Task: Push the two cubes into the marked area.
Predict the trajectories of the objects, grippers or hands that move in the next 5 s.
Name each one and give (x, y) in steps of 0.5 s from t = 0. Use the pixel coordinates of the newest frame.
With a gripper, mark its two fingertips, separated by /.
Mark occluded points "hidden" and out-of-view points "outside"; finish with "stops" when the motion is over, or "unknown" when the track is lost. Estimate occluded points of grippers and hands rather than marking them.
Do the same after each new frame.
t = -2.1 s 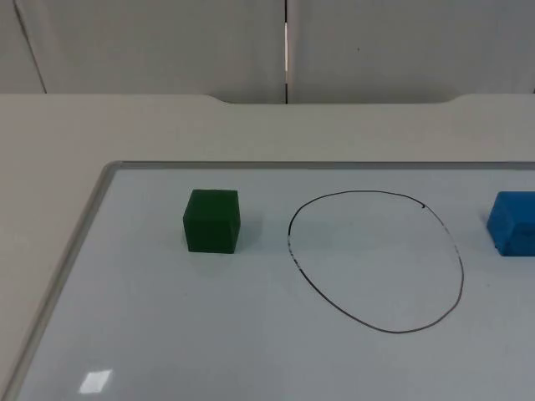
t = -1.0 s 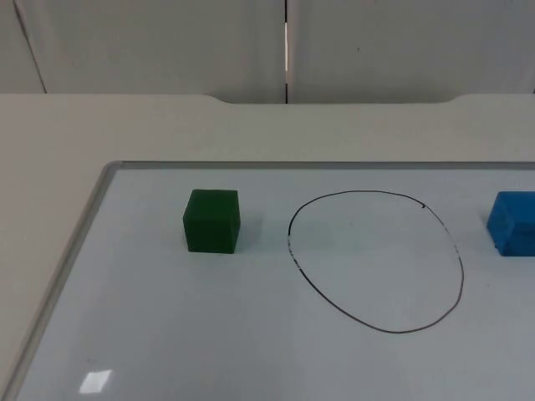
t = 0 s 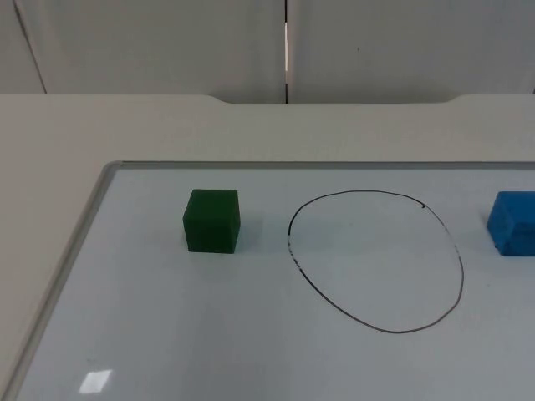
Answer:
green cube: (211, 221) (211, 221) (211, 221) (211, 221) (211, 221) (211, 221) (211, 221) (211, 221) (221, 222) (226, 223) (244, 226)
robot's left gripper: outside outside (28, 132)/(29, 132) (63, 157)/(63, 157) (113, 169)/(113, 169) (147, 180)/(147, 180) (167, 213)/(167, 213) (174, 218)/(174, 218) (194, 218)/(194, 218) (201, 219)/(201, 219) (218, 222)/(218, 222)

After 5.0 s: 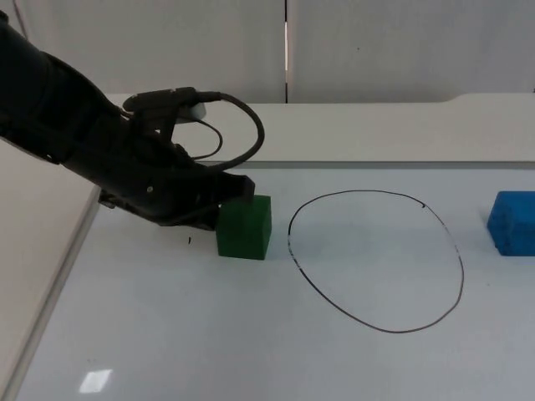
green cube: (244, 226) (252, 228) (261, 230) (273, 233) (291, 236) (301, 238) (304, 239) (316, 241) (329, 241) (344, 243) (353, 245)
robot's left gripper: (218, 222)/(218, 222) (225, 223)/(225, 223) (236, 225)/(236, 225) (246, 229)/(246, 229) (260, 233)/(260, 233) (272, 237)/(272, 237) (275, 239)/(275, 239) (281, 252)/(281, 252) (291, 249)/(291, 249) (320, 246)/(320, 246) (288, 234)/(288, 234)

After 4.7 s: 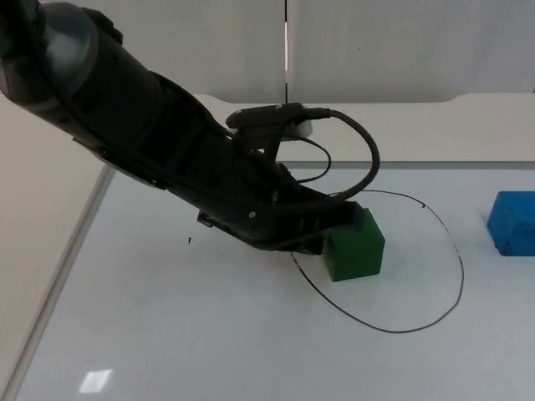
robot's left gripper: (317, 246)/(317, 246) (274, 212)/(274, 212) (221, 83)/(221, 83) outside outside (3, 11)/(3, 11) outside outside stops

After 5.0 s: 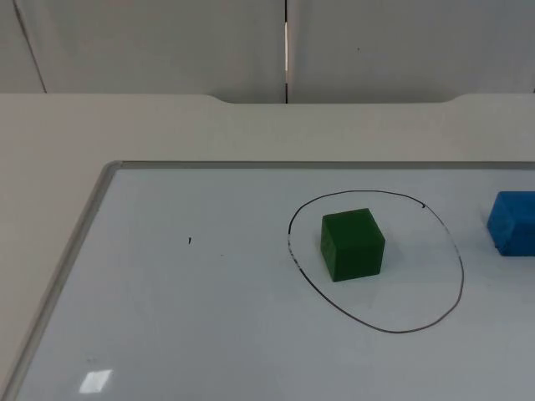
blue cube: (522, 224) (522, 223) (522, 221) (525, 221) (530, 222) (525, 222) (513, 222) (501, 222) (481, 223) (466, 224) (456, 225)
robot's right gripper: outside outside outside outside outside outside outside outside (523, 220)/(523, 220) (510, 218)/(510, 218) (508, 218)/(508, 218)

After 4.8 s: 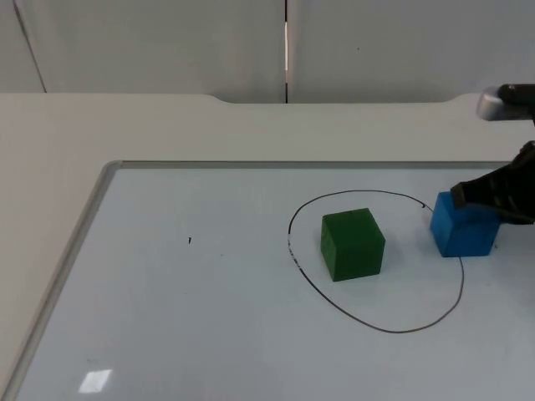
blue cube: (465, 224) (444, 228) (423, 232) (406, 235) stops
robot's right gripper: (510, 218)/(510, 218) (484, 221)/(484, 221) (479, 219)/(479, 219) (446, 223)/(446, 223) (448, 229)/(448, 229) (468, 118)/(469, 118) outside outside outside stops

